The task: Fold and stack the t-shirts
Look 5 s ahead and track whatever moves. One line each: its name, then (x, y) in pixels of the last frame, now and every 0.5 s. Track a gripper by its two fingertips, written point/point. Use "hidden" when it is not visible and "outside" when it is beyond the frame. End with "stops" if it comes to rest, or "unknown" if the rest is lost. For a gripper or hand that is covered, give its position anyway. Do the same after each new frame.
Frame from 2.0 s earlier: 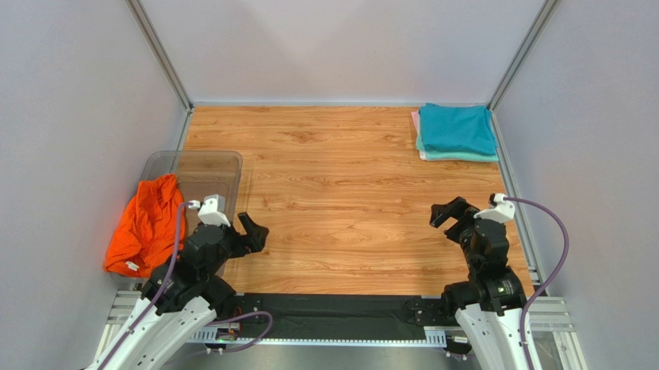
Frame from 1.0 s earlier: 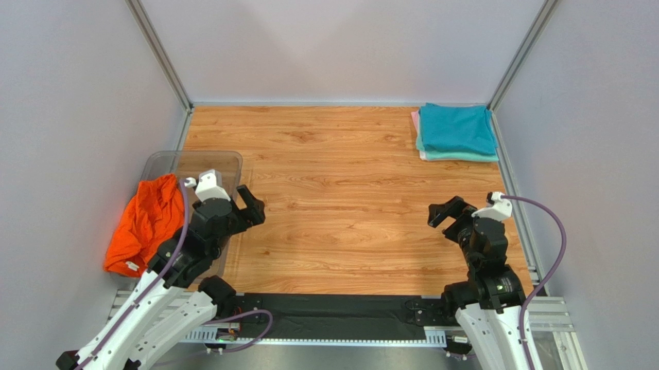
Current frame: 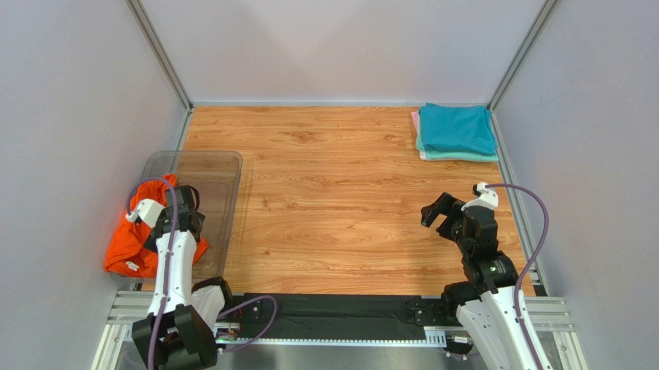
orange t-shirt: (150, 232) (150, 232) (173, 214) (223, 190) (283, 192) (353, 225) (349, 228) (346, 228) (345, 228) (358, 212) (352, 186)
robot's left gripper: (173, 255)/(188, 227) (180, 249)/(180, 249) (195, 197)/(195, 197) (229, 144)/(229, 144) (324, 141)/(324, 141) (350, 172)/(350, 172) (304, 216)/(304, 216) (290, 216)/(290, 216) (290, 219)/(290, 219) (289, 178)/(289, 178) (273, 140)/(273, 140)
robot's right gripper: (424, 209)/(451, 220) (424, 210)/(451, 222) (423, 210)/(450, 222) (422, 210)/(448, 221) (424, 208)/(450, 219) (423, 209)/(450, 220) (398, 228)/(426, 233) (375, 245)/(398, 245) (378, 245)/(379, 245) (400, 190)/(400, 190) (440, 149)/(440, 149)

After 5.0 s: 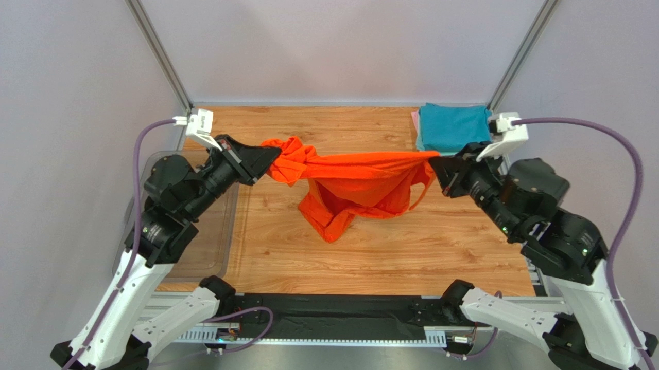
orange t-shirt: (352, 185) (352, 168) (359, 107) (346, 140) (355, 171) (356, 177) stops
robot's left gripper: (278, 147)/(278, 147) (258, 105)/(258, 105) (278, 55)/(278, 55) (274, 140)/(275, 140) (269, 210)/(289, 201) (284, 215)/(307, 208) (289, 219)/(302, 215) (295, 211)/(297, 210) (278, 202)/(280, 201) (258, 184)/(281, 182) (293, 197)/(316, 198)
robot's right gripper: (433, 157)/(433, 157) (447, 106)/(447, 106) (430, 54)/(430, 54) (426, 153)/(426, 153) (402, 228)/(432, 231) (396, 232)/(424, 235) (394, 235)/(421, 239) (392, 238)/(420, 243) (390, 238)/(418, 243) (393, 237)/(421, 242) (393, 231)/(421, 237)

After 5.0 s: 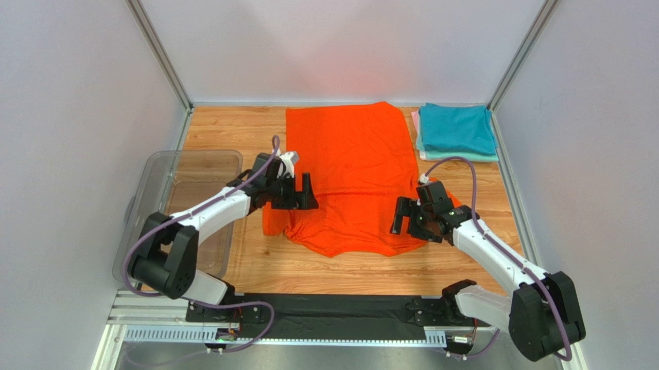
orange t-shirt: (354, 181) (350, 196) (342, 215) (343, 217) (343, 218) (343, 218) (346, 218) (357, 209) (362, 195) stops
robot's left gripper: (296, 205)/(318, 206) (301, 240)/(322, 242) (322, 289)/(341, 298) (376, 292)/(392, 304) (371, 269)/(388, 288) (297, 224)/(322, 230) (277, 218)/(302, 214) (291, 214)/(314, 211) (301, 240)/(321, 237) (270, 241)/(294, 234) (254, 240)/(273, 232)
robot's right gripper: (392, 231)/(420, 236) (386, 224)/(414, 230) (375, 204)/(401, 208) (349, 178)/(374, 178) (369, 162)/(396, 162) (370, 234)/(398, 235) (359, 249)/(387, 252) (374, 224)/(401, 231) (398, 188)/(424, 197) (405, 183)/(433, 192) (410, 211)/(438, 220)

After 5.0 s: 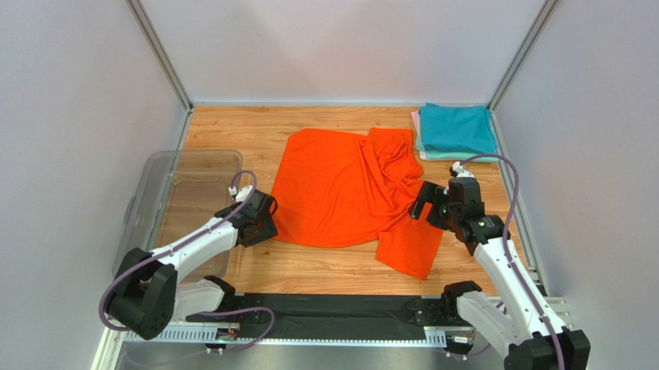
orange t-shirt: (360, 195) (360, 195) (359, 196) (357, 198) (357, 198) (357, 198) (357, 196) (358, 172) (371, 168) (368, 223) (354, 226)
robot's left gripper: (256, 239)/(272, 233) (260, 230)/(266, 228) (264, 233)/(264, 233) (259, 234)/(259, 234) (259, 235)/(259, 235) (259, 235)/(259, 235) (264, 227)/(264, 227) (262, 160)/(262, 160) (201, 118)/(201, 118) (188, 127)/(188, 127) (255, 136)/(255, 136)
robot's right gripper: (410, 210)/(438, 219) (408, 219)/(436, 228) (395, 237)/(423, 244) (398, 260)/(429, 268) (410, 269)/(433, 275) (413, 270)/(419, 272) (413, 256)/(413, 256) (451, 163)/(451, 163) (557, 129)/(557, 129) (581, 128)/(581, 128) (439, 126)/(439, 126)

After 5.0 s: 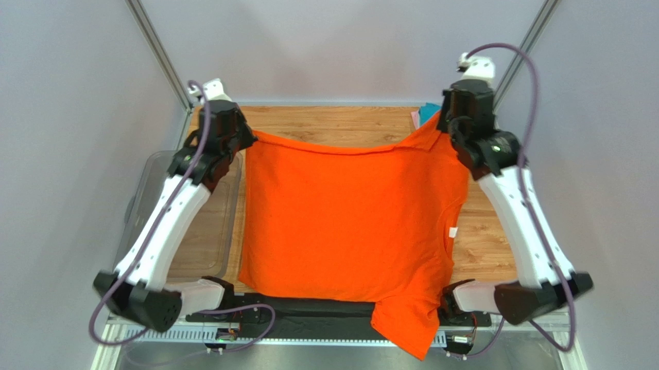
orange t-shirt: (353, 226) (353, 232) (353, 234) (351, 242) (350, 247) (350, 249) (350, 249) (350, 249) (348, 246) (356, 232) (362, 221)
robot's left gripper: (249, 128)/(249, 128) (276, 158)/(276, 158) (272, 162)/(272, 162) (268, 170)/(268, 170) (261, 184)/(261, 184) (258, 192)/(261, 191) (255, 191)/(279, 182) (278, 200)/(301, 193) (270, 200)/(293, 191) (269, 195)/(292, 186) (269, 179)/(292, 169)
robot's right gripper: (451, 112)/(451, 112) (411, 156)/(411, 156) (419, 173)/(419, 173) (428, 201)/(428, 201) (431, 232)/(432, 233) (413, 245)/(433, 255) (409, 237)/(437, 250) (417, 223)/(446, 236) (431, 219)/(440, 223) (441, 207)/(445, 209) (442, 182)/(456, 189)

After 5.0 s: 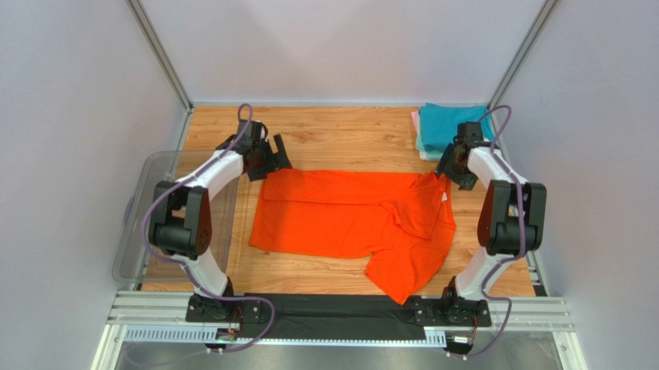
orange t-shirt: (362, 221) (362, 221) (362, 221) (362, 221) (362, 221) (362, 221) (362, 221) (362, 220) (359, 215) (359, 209) (360, 203)
robot's left gripper: (268, 176)/(291, 166) (266, 220)/(291, 212) (251, 247)/(272, 238) (249, 247)/(262, 241) (257, 241)/(257, 241) (256, 239)/(256, 239) (255, 237)/(255, 237) (255, 237)/(255, 237) (257, 234)/(257, 234) (259, 218)/(259, 218) (259, 206)/(259, 206)
robot's right gripper: (441, 178)/(460, 188) (419, 198)/(446, 210) (414, 212)/(441, 224) (413, 213)/(440, 224) (410, 217)/(437, 227) (376, 275)/(401, 268) (389, 301)/(408, 297) (403, 300)/(403, 300) (399, 256)/(399, 256) (414, 219)/(414, 219) (421, 198)/(421, 198)

